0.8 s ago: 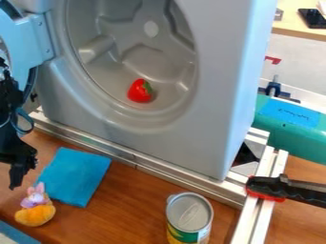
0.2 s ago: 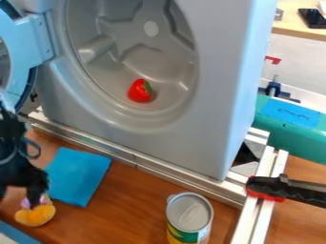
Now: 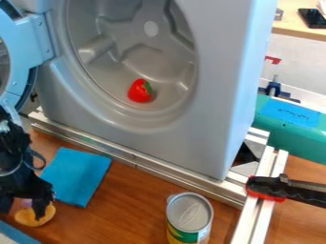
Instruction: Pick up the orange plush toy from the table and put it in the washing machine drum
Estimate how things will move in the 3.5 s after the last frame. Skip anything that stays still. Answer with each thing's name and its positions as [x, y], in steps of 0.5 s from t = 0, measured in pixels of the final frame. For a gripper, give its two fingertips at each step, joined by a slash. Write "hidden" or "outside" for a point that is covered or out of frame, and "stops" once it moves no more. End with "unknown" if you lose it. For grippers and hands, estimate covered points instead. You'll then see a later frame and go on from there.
orange plush bunny toy: [36, 208] [38, 206] [37, 201] [56, 151] [104, 111] [142, 88] [159, 78] [160, 76]
black robot gripper: [3, 213]/[39, 220] [10, 220]/[40, 226] [11, 221]/[33, 227] [31, 171]/[47, 178] [85, 129]/[99, 137] [126, 107]/[138, 111] [145, 95]/[156, 98] [144, 94]/[166, 99]

